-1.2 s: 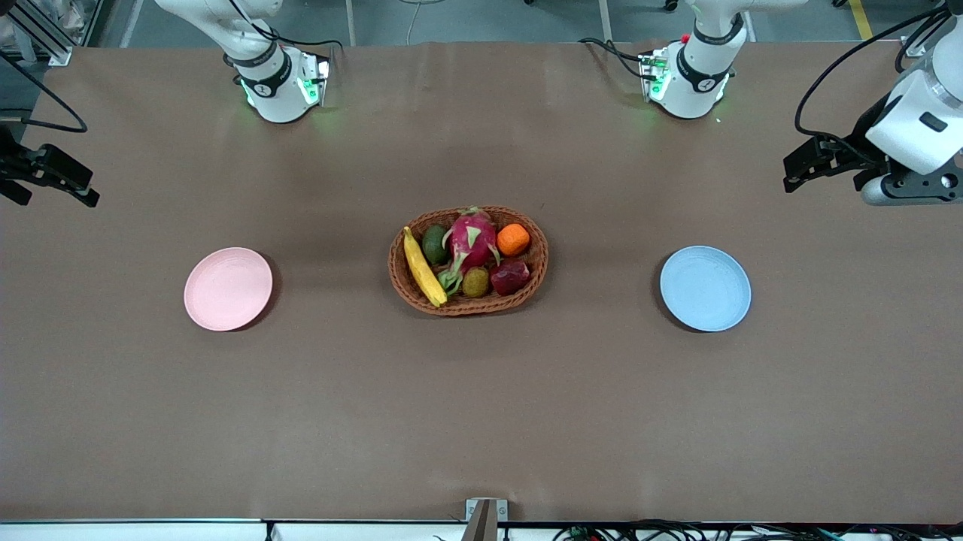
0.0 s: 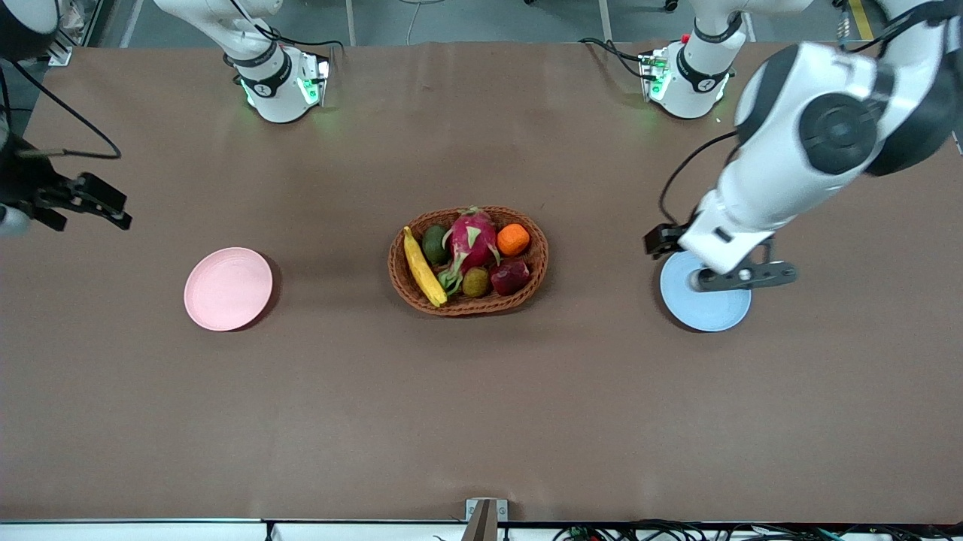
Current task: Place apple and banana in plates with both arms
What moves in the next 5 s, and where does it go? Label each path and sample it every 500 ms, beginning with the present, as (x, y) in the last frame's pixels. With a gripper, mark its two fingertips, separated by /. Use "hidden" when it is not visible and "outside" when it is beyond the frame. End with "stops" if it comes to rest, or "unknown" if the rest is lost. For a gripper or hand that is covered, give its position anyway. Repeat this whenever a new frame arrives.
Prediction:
red apple: (510, 277) (510, 277) hidden hidden hidden hidden hidden hidden (534, 284) (610, 293) (684, 300)
robot's left gripper: (654, 255)/(707, 251) (561, 287)/(605, 271) (513, 282)/(549, 261) (491, 289)/(524, 265) (490, 287)/(522, 264) (492, 285)/(523, 262) (494, 283)/(523, 261) (493, 280)/(519, 262) (518, 283)/(545, 261) (612, 303)/(641, 279) (678, 309)/(706, 286)
robot's right gripper: (69, 228)/(129, 226) (166, 262)/(219, 254) (270, 283)/(318, 267) (356, 298)/(389, 281) (403, 298)/(431, 280) (419, 301)/(445, 284) (426, 298)/(450, 281) (429, 302)/(453, 284) (430, 301)/(451, 285) (433, 300)/(446, 289) (427, 306)/(440, 295)

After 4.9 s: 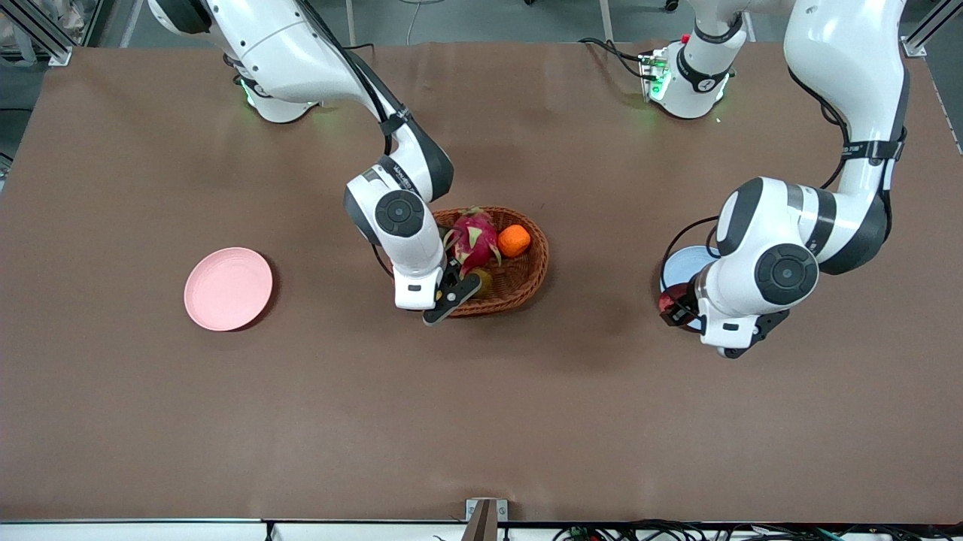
yellow banana: hidden hidden (243, 285) (210, 281) (218, 281) (231, 284) (241, 287) stops
red apple: (677, 301) (707, 295) (711, 288) (706, 281) (703, 272) stops
robot's left gripper: (671, 311)/(698, 287) (718, 305)/(748, 286) (700, 291)/(729, 274) (697, 294)/(730, 274) (725, 297)/(767, 276) (764, 296)/(815, 279) (805, 249)/(870, 241) (797, 202)/(860, 197) (790, 193)/(852, 189) stops
robot's right gripper: (431, 305)/(444, 294) (344, 314)/(362, 306) (220, 322)/(236, 321) (192, 312)/(208, 312) (200, 312)/(216, 311) (206, 314)/(227, 313) (155, 309)/(197, 307) (78, 283)/(131, 279) (35, 265)/(93, 266) (19, 231)/(81, 235) (15, 236)/(76, 241)

